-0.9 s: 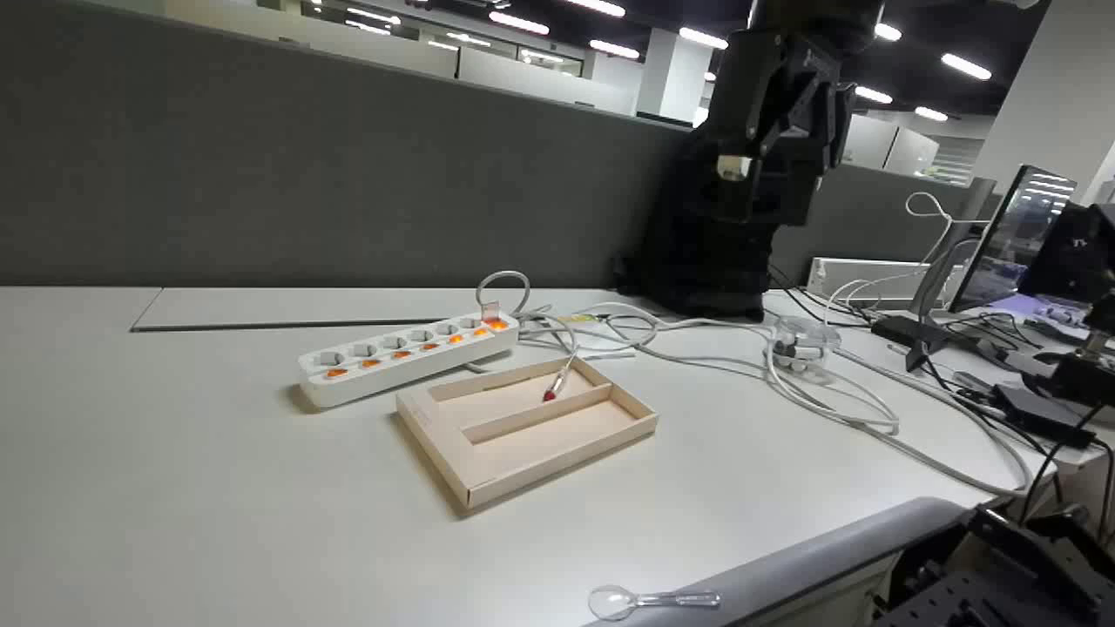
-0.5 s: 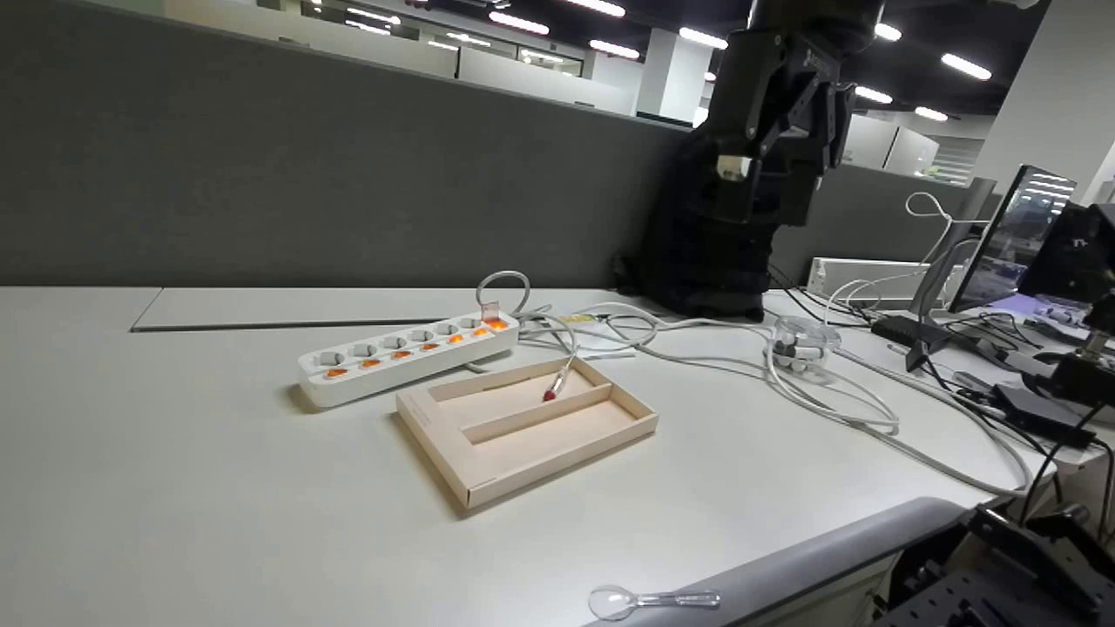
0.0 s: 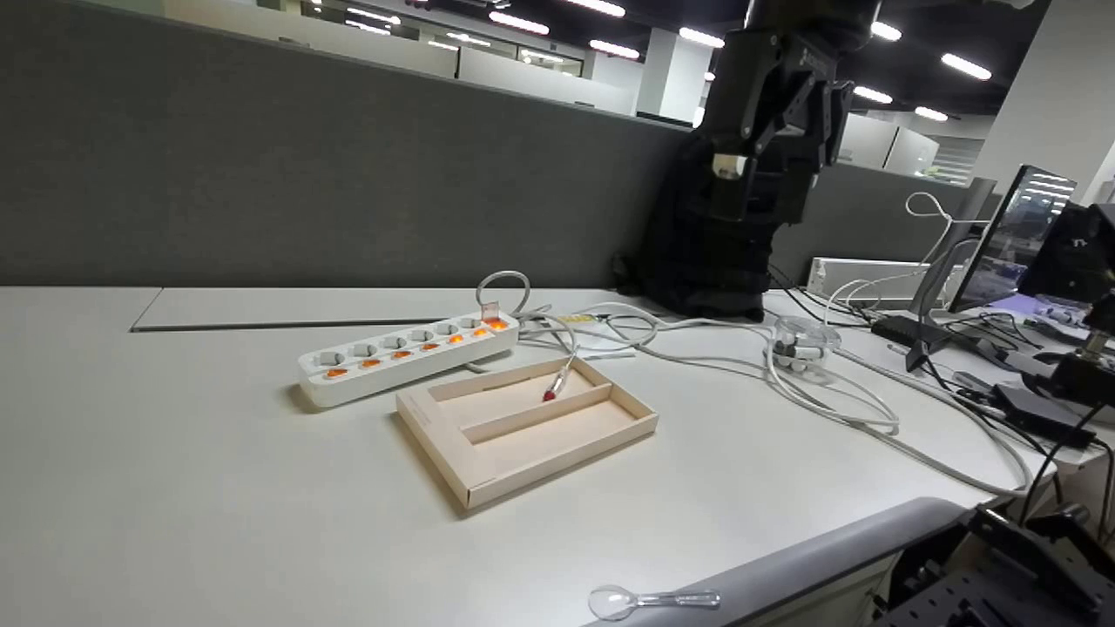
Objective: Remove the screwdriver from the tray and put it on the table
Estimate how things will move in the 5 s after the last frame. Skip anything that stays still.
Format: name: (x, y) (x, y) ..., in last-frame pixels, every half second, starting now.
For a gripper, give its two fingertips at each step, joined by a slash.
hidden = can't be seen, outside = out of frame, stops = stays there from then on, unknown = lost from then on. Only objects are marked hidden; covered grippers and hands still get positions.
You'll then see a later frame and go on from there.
gripper: (782, 217)/(729, 212) (754, 211)/(692, 205) (743, 232)/(680, 225) (745, 238)/(681, 232) (739, 267)/(675, 266) (649, 309)/(590, 312) (616, 345)/(557, 347) (612, 357)/(554, 359) (596, 374)/(540, 379) (573, 379)/(536, 383) (549, 379)/(533, 381)

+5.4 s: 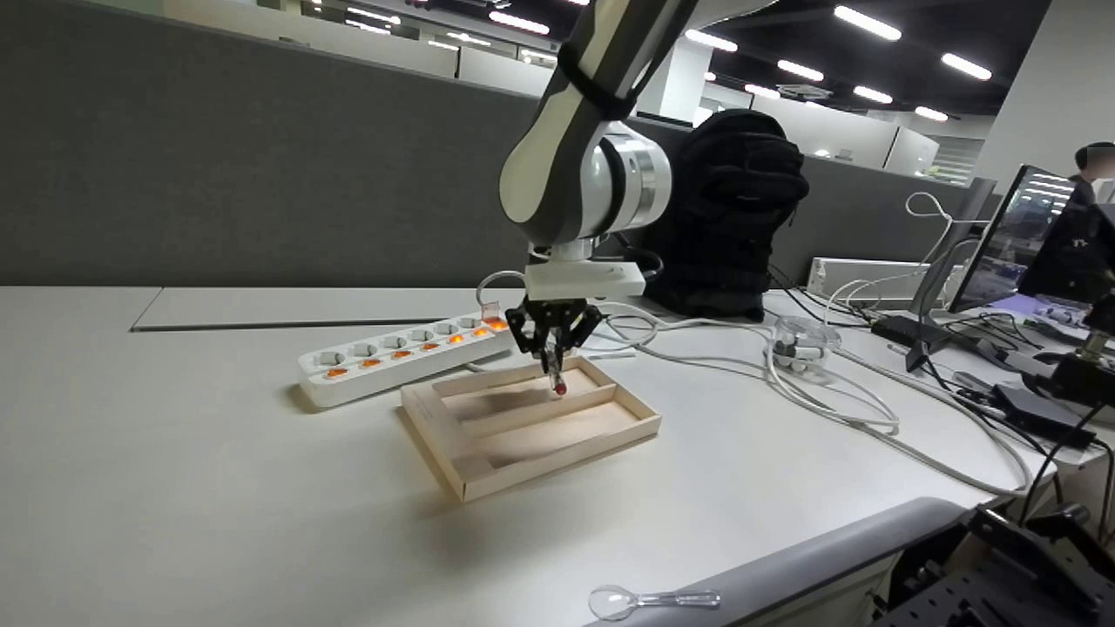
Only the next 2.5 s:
screwdriver with red cap: (556, 369) (627, 351) (683, 359) (675, 381) (668, 394) (662, 395)
gripper: (557, 369)/(541, 371) (630, 352)/(613, 351) (686, 365)/(670, 362) (686, 385)/(670, 381) (679, 393)/(645, 383) (668, 379)/(613, 366)

